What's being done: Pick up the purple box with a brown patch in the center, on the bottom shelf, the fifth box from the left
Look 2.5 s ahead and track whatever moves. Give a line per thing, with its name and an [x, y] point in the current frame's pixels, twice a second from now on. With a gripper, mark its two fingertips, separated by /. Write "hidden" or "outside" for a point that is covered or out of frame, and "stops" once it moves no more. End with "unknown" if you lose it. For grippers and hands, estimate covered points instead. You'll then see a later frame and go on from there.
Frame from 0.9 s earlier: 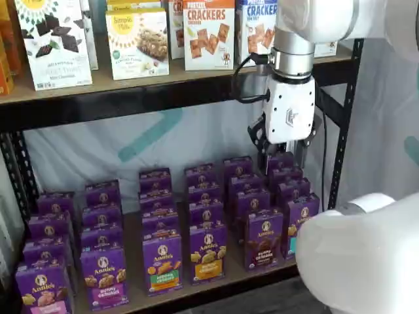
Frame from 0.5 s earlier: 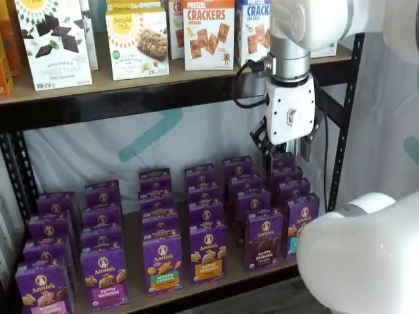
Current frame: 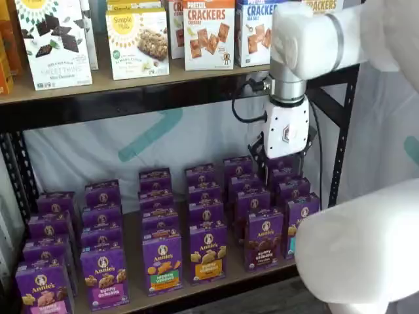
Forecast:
robot gripper: [264, 185]/[301, 177] [260, 198]/[293, 190] [258, 205]/[289, 198] [259, 211]/[288, 204] [257, 214]/[286, 208] [256, 216]/[284, 211]

